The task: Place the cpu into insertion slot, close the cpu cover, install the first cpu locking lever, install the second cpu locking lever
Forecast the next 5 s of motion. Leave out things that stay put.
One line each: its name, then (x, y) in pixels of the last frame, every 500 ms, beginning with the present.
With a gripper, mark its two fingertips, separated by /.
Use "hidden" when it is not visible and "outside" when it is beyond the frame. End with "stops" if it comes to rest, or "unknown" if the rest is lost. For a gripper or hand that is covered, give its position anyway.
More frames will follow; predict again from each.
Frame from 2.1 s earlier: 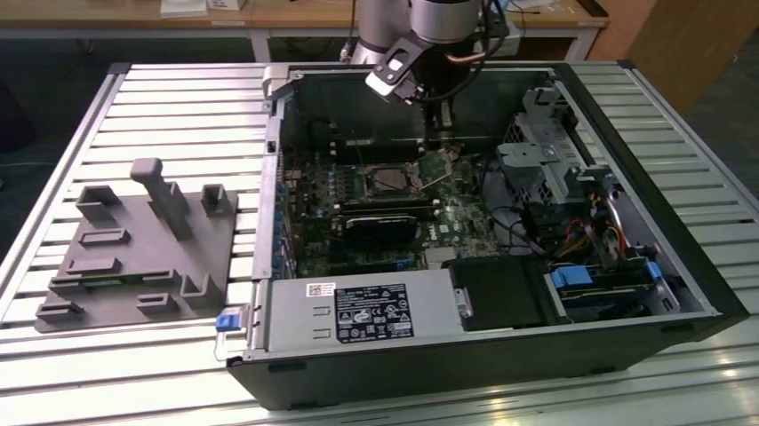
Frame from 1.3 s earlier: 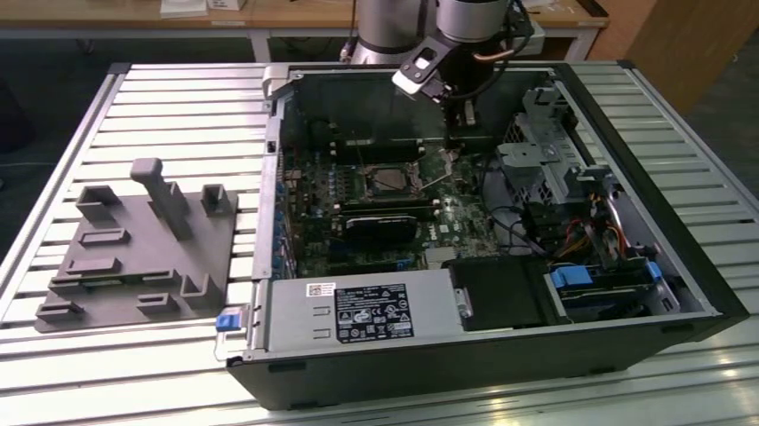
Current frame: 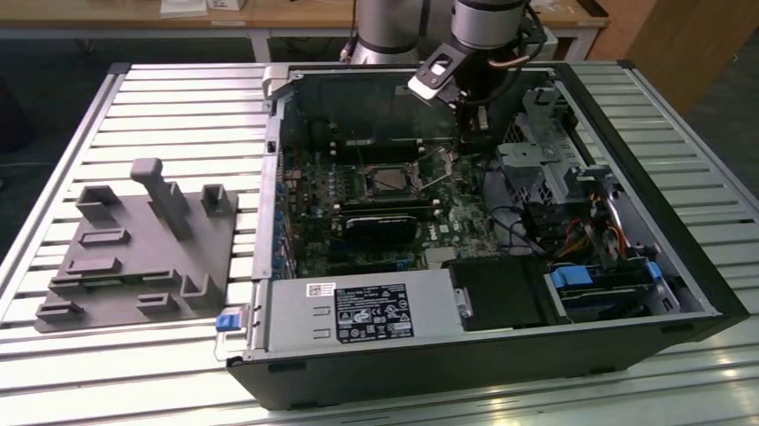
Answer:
metal CPU locking lever: (432, 179) (432, 179) (432, 179) (432, 179) (431, 179) (431, 178) (430, 177) (429, 176) (423, 172) (417, 170) (411, 170)
gripper: (460, 157)/(460, 157) (459, 161)/(459, 161) (458, 164)/(458, 164) (457, 167)/(457, 167) (456, 167)/(456, 167) (448, 168)/(448, 168) (446, 168)/(446, 168) (443, 168)/(443, 168) (434, 168)/(434, 168) (426, 169)/(426, 169) (417, 169)/(417, 169)

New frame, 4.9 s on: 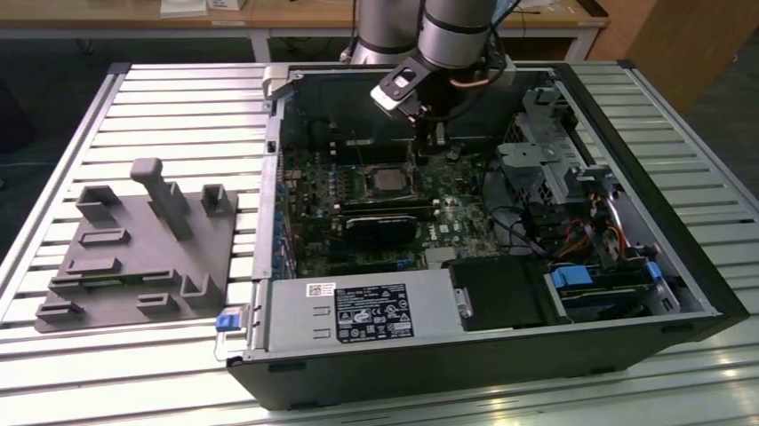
metal CPU locking lever: (413, 169) (405, 175) (402, 178) stops
gripper: (419, 169)/(419, 169) (413, 170)/(413, 169) (411, 170)/(411, 170) (409, 171)/(409, 170) (407, 171)/(407, 171) (400, 172)/(400, 172) (396, 174)/(396, 174) (392, 176)/(392, 176) (389, 179)/(389, 179) stops

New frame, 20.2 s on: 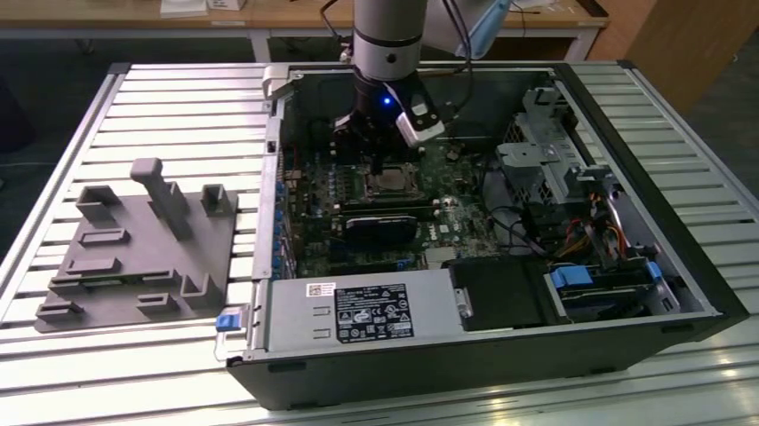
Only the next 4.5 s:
gripper: (377, 176)/(377, 176) (382, 176)/(382, 176) (392, 175)/(392, 175) (395, 175)/(395, 175) (395, 171)/(395, 171) (396, 166)/(396, 166) stops

